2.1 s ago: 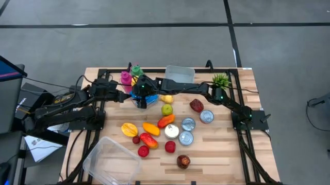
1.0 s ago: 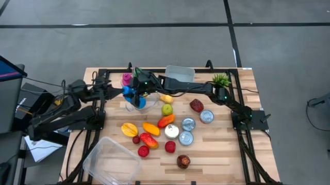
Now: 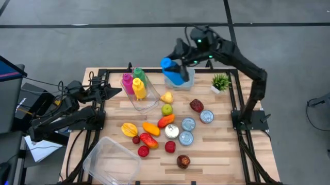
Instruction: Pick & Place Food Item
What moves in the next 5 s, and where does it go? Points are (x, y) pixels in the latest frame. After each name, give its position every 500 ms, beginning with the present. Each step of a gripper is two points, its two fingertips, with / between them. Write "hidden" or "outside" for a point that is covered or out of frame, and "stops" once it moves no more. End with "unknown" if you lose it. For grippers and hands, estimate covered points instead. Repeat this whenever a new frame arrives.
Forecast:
blue bottle: (172, 71) (175, 79) (161, 84) (149, 88) (148, 91) (149, 92) (149, 93) (149, 94) stops
robot's right gripper: (164, 70)/(163, 63) (182, 74)/(184, 67) (157, 77)/(158, 71) (147, 83)/(148, 77) (143, 87)/(145, 81) (144, 89)/(146, 83) (144, 91)/(146, 84) (144, 92)/(146, 84) (151, 85)/(154, 75) (186, 88)/(191, 80) (202, 116)/(208, 108)

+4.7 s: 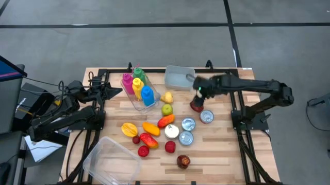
blue-grey tin can: (207, 117) (207, 117) (207, 117) (205, 117) (204, 118) (204, 117) (199, 111) (189, 100) (179, 88) (170, 78) (168, 78)
robot's right gripper: (193, 98)/(200, 91) (207, 123)/(214, 115) (206, 117)/(213, 109) (204, 115)/(208, 111) (208, 113)/(208, 113) (208, 113)/(208, 113) (204, 107)/(204, 107) (196, 93)/(196, 93) (179, 72)/(179, 72) (175, 75)/(175, 75) (173, 74)/(173, 74)

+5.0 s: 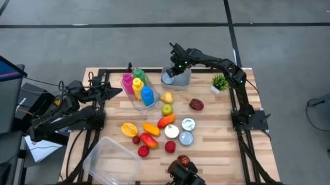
blue-grey tin can: (188, 124) (188, 124) (188, 124) (188, 124) (188, 124) (187, 122) (186, 116) (184, 110) (183, 94) (183, 79) (181, 79)
robot's right gripper: (173, 74)/(173, 74) (171, 76)/(171, 76) (170, 76)/(174, 74) (183, 86)/(189, 81) (188, 116)/(194, 112) (189, 121)/(194, 118) (191, 121)/(191, 120) (190, 113)/(190, 113) (187, 88)/(187, 88) (183, 69)/(183, 69) (183, 71)/(183, 71)

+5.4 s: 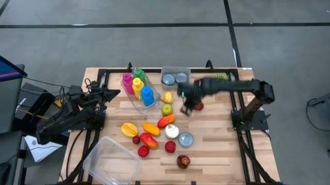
blue-grey tin can: (186, 140) (186, 140) (186, 140) (186, 140) (186, 133) (186, 122) (184, 108) (177, 85) (169, 79) stops
robot's left gripper: (121, 90)/(121, 90) (126, 95)/(126, 95) (128, 97)/(128, 97) stops
robot's right gripper: (186, 105)/(187, 103) (187, 134)/(192, 125) (188, 137)/(192, 130) (190, 134)/(190, 134) (190, 126)/(190, 126) (189, 115)/(189, 115) (189, 104)/(189, 104) (182, 80)/(182, 80) (172, 73)/(172, 73) (172, 73)/(172, 73) (171, 71)/(175, 69)

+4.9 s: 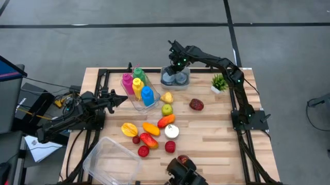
shiny silver tin can: (172, 132) (172, 132) (172, 132) (172, 132) (172, 133) (174, 132) (178, 127) (181, 114) (182, 99) (179, 79) (180, 77)
robot's right gripper: (169, 73)/(173, 71) (175, 96)/(178, 91) (175, 124)/(179, 118) (176, 124)/(179, 119) (174, 130)/(177, 124) (177, 127)/(177, 127) (182, 122)/(182, 122) (183, 109)/(183, 109) (186, 95)/(186, 95) (184, 75)/(184, 75) (185, 71)/(185, 71)

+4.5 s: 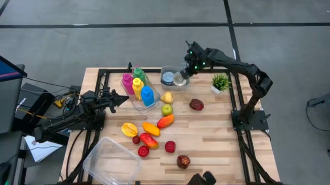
dark red wrinkled fruit: (196, 104) (196, 104) (196, 104) (196, 104) (196, 104) (196, 104) (196, 104) (195, 105) (192, 105) (190, 105) (189, 105)
robot's right gripper: (184, 75)/(184, 75) (185, 71)/(185, 71) (185, 70)/(185, 70) (185, 69)/(189, 67) (190, 80)/(195, 75) (200, 106)/(204, 102) (198, 110)/(203, 103) (195, 108)/(201, 98) (194, 111)/(197, 105) (196, 110)/(196, 109) (188, 107)/(192, 97)

